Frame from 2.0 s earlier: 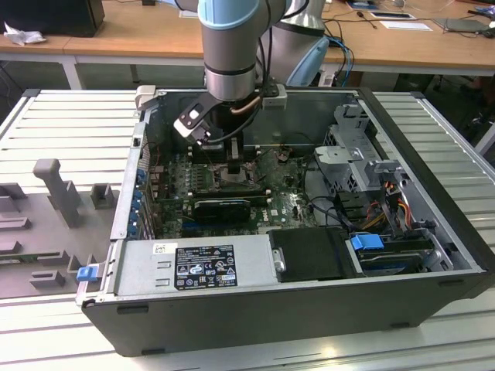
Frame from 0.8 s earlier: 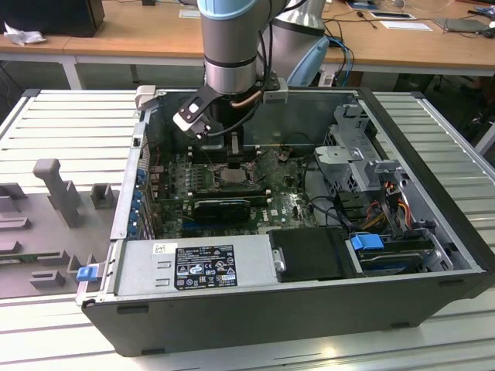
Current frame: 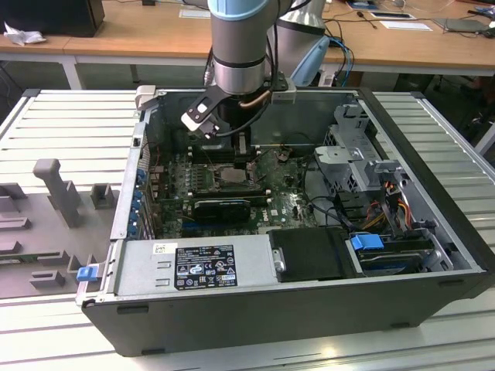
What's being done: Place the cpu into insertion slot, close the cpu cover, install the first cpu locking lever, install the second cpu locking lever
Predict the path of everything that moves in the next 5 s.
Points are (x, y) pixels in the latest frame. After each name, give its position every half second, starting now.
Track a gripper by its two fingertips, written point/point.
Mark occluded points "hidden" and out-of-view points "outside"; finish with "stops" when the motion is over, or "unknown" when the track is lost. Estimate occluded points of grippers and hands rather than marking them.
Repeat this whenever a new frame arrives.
gripper: (240, 169)/(240, 169) (241, 167)/(241, 167) (241, 166)/(241, 166) (241, 166)/(241, 166) (241, 165)/(241, 165) (241, 164)/(241, 164) (241, 162)/(241, 162) (241, 159)/(241, 158) (242, 155)/(242, 155) (247, 154)/(247, 154) (253, 154)/(253, 154)

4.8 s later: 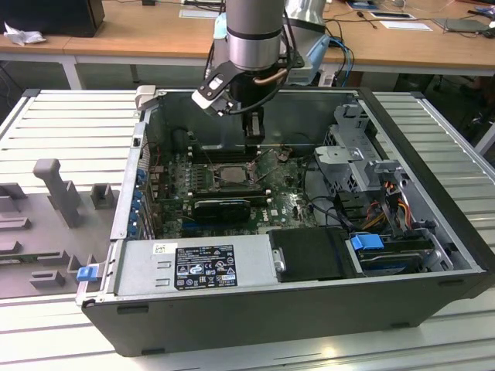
gripper: (250, 154)/(250, 154) (256, 154)/(256, 154) (264, 154)/(264, 154) (269, 154)/(269, 154) (276, 155)/(276, 155) (281, 155)/(281, 155) (285, 155)/(284, 155) (287, 156)/(287, 156) (286, 161)/(286, 161) (284, 162)/(284, 162) (279, 162)/(279, 162)

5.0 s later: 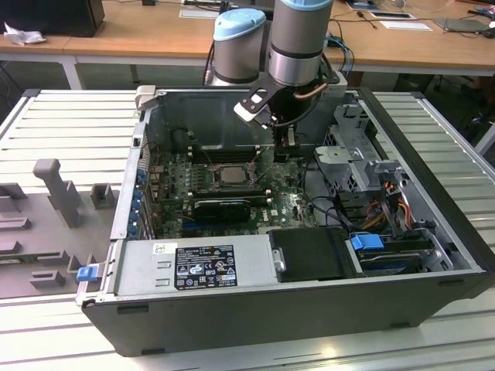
metal cpu cover: (265, 162) (262, 160) (260, 160) (255, 158) (251, 160) (240, 169) (235, 174) stops
gripper: (279, 162)/(279, 162) (276, 162)/(276, 162) (275, 162)/(275, 162) (271, 162)/(271, 162) (267, 162)/(267, 162) (256, 163)/(256, 163) (249, 167)/(249, 167) (244, 168)/(244, 168) (238, 169)/(238, 168) (234, 169)/(234, 169) (234, 166)/(234, 166)

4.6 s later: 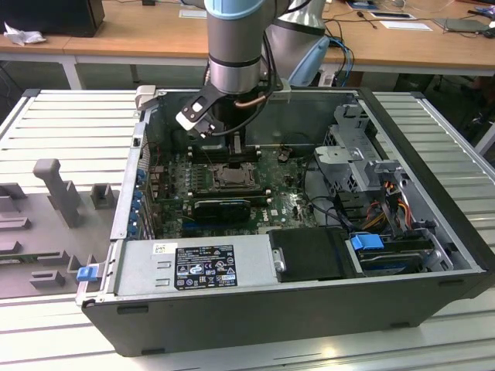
gripper: (234, 169)/(234, 169) (234, 164)/(234, 164) (235, 154)/(235, 153) stops

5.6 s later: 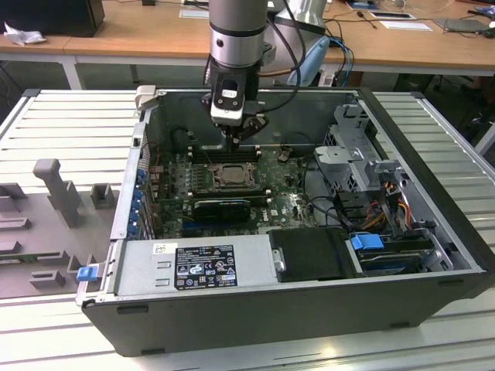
gripper: (232, 151)/(232, 151) (232, 151)/(231, 151) (231, 151)/(231, 151) (231, 151)/(231, 151) (231, 151)/(230, 151) (230, 151)/(230, 151) (229, 152)/(228, 152) (228, 152)/(228, 152) (222, 153)/(221, 153) (213, 155)/(213, 155) (206, 156)/(205, 156)

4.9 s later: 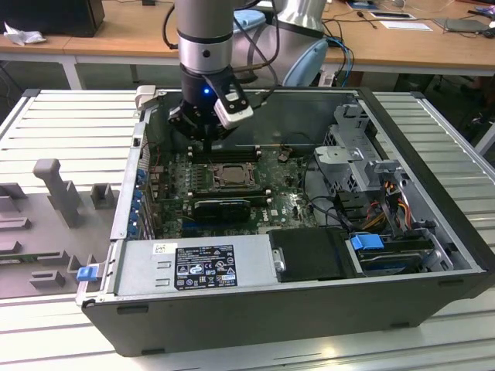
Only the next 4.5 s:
cpu locking lever: (204, 152) (204, 152) (204, 152) (205, 152) (205, 152) (210, 153) (216, 154) (222, 156) (229, 158) (229, 158)
gripper: (208, 156)/(208, 156) (199, 156)/(199, 156) (193, 155)/(192, 155) (192, 151)/(192, 151) (192, 148)/(192, 148) (201, 148)/(201, 148) (213, 148)/(213, 148) (223, 148)/(222, 148) stops

